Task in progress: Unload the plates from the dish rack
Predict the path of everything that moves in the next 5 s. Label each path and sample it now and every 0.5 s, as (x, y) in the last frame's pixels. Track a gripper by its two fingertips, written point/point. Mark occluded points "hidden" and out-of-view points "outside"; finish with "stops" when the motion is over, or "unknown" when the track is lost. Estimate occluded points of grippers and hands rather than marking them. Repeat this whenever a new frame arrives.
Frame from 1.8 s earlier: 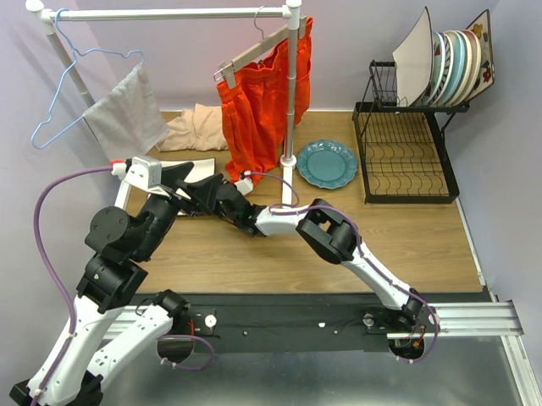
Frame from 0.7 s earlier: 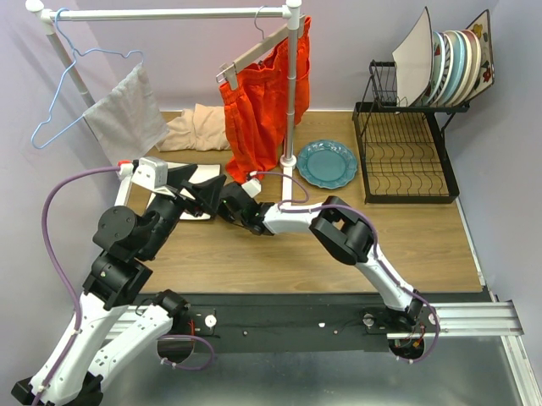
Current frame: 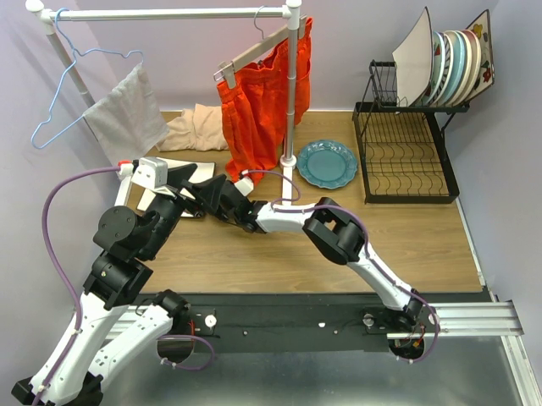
robot's left gripper: (197, 163)/(224, 173) (196, 163)/(224, 173) (206, 164)/(233, 175) (230, 168)/(254, 183) (228, 172)/(252, 187) stops
robot's right gripper: (203, 204)/(204, 206) (207, 207)/(220, 213) (250, 209)/(271, 211) (314, 156)/(343, 159) (388, 80)/(418, 91) (398, 67)/(424, 74) (414, 56)/(441, 62) (413, 63)/(434, 67) (412, 64)/(428, 65) (413, 62)/(427, 63) (408, 62)/(419, 62)

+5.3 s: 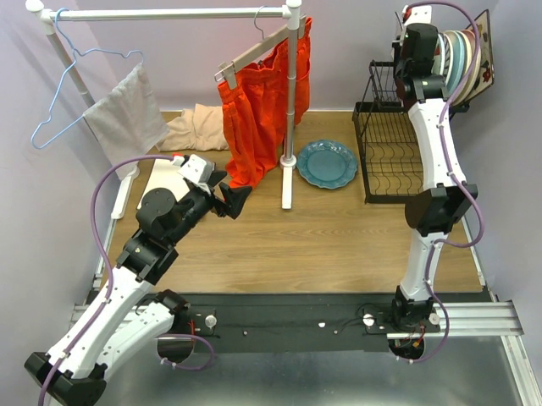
white square plate: (407, 58) (409, 57) (409, 55) (411, 52) (415, 44) (417, 39) (416, 37) (417, 36) (395, 76) (371, 119) (338, 188)
robot's right gripper: (407, 63)/(413, 63) (413, 62)/(416, 62) (415, 59)/(418, 59) (417, 51)/(420, 50) (424, 42)/(427, 42) (428, 29)/(432, 29) (423, 31)/(426, 32) (433, 31)/(436, 32) (415, 91)/(417, 92) (395, 123)/(398, 124) (359, 195)/(361, 196)

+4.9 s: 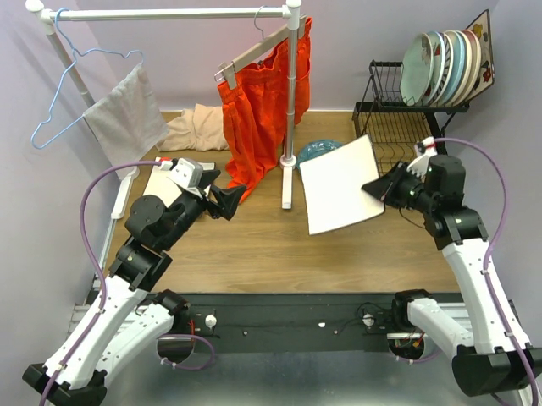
white square plate: (341, 185) (314, 208) (260, 240) (224, 205) (194, 191) (189, 178) (191, 175) (194, 183) (196, 186) stops
robot's left gripper: (220, 170)/(245, 185) (215, 168)/(240, 180) (206, 166)/(233, 176) (196, 162)/(224, 171) (177, 159)/(207, 166) (169, 166)/(199, 171) (165, 167)/(196, 172) (165, 167)/(196, 172) (169, 168)/(199, 173) (171, 167)/(201, 172) (174, 167)/(203, 173)
robot's right gripper: (365, 185)/(367, 186) (338, 206)/(339, 207) (283, 231)/(284, 231) (248, 203)/(249, 204) (212, 193)/(213, 194) (206, 185)/(207, 186) (206, 183)/(207, 184) (207, 189)/(209, 191) (208, 192)/(213, 199) (214, 191)/(221, 198) (219, 193)/(222, 197)

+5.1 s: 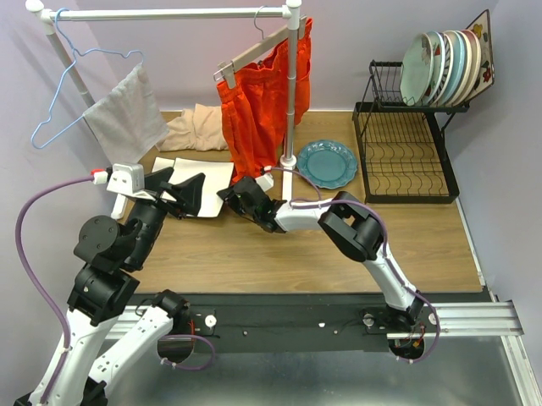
white square plate: (197, 188) (197, 188) (191, 185) (180, 185) stops
robot's right gripper: (219, 193)/(223, 197) (222, 196)/(222, 197) (215, 193)/(215, 193) (202, 190)/(202, 190) (201, 191)/(202, 192) (204, 190)/(209, 195) (204, 188)/(210, 193) (208, 189)/(214, 194) (212, 191)/(212, 192) (212, 192)/(212, 192) (208, 187)/(216, 191)

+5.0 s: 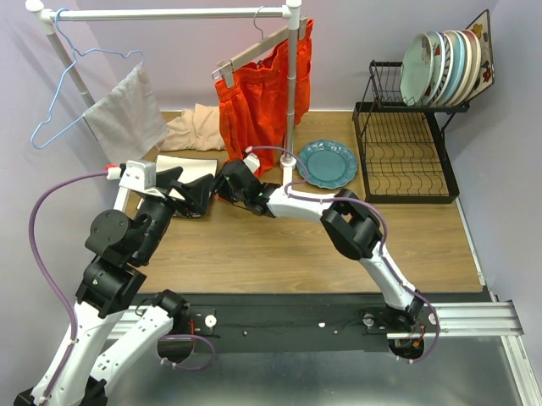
robot's left gripper: (183, 167)/(212, 173) (188, 164)/(217, 170) (212, 165)/(238, 174) (214, 169)/(239, 181) stops
robot's right gripper: (207, 186)/(216, 190) (230, 200)/(240, 203) (297, 189)/(306, 191) (379, 94)/(391, 98) (416, 67)/(428, 71) (422, 62)/(434, 63) (422, 65)/(434, 65) (425, 65)/(433, 65) (426, 60)/(428, 60) (426, 58)/(428, 58) (425, 56)/(427, 55)

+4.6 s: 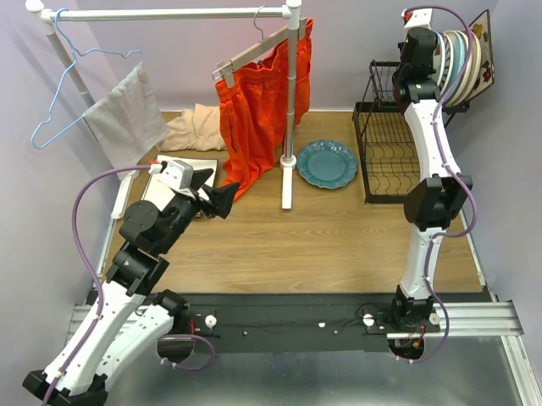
mint green flower plate: hidden hidden hidden hidden (413, 62) (411, 61) (411, 59) (412, 58) (415, 55) (418, 53) (400, 76)
robot's right gripper: (426, 58)/(428, 57) (425, 55)/(427, 55) (433, 44)/(434, 44) (435, 40)/(436, 40) (434, 40)/(435, 40) (437, 40)/(438, 40) (444, 36)/(444, 36) (441, 41)/(442, 41) (446, 39)/(447, 39) (448, 39)/(448, 40) (440, 54)/(441, 54)

